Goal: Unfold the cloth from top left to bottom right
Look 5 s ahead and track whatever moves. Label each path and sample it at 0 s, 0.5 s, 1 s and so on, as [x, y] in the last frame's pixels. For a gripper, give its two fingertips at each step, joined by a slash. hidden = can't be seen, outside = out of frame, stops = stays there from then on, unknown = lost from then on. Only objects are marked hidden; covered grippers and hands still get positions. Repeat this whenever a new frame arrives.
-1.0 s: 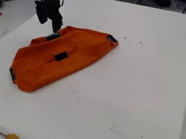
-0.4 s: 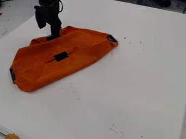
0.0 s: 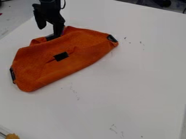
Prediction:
orange cloth with black taped corners: [58, 56] [58, 56] [58, 56] [58, 56] [58, 55] [58, 55] [57, 57] [55, 60] stops
black robot gripper: [41, 29]/[57, 37] [49, 48]/[66, 53] [51, 52]/[67, 56] [52, 53]/[67, 57] [56, 54]/[65, 56] [57, 55]/[63, 57] [51, 57]/[64, 62] [48, 60]/[63, 66] [51, 62]/[60, 65] [54, 62]/[58, 63] [57, 55]/[61, 57]

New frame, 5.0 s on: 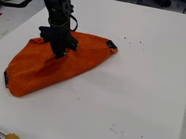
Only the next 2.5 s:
orange cloth with black taped corners: [54, 61] [55, 63] [57, 68] [59, 74] [61, 77] [61, 77]
black robot gripper: [57, 55]/[61, 57] [63, 67]/[67, 69] [68, 88]/[73, 89] [69, 106]/[78, 109] [68, 118]/[94, 123] [69, 109]/[95, 118]

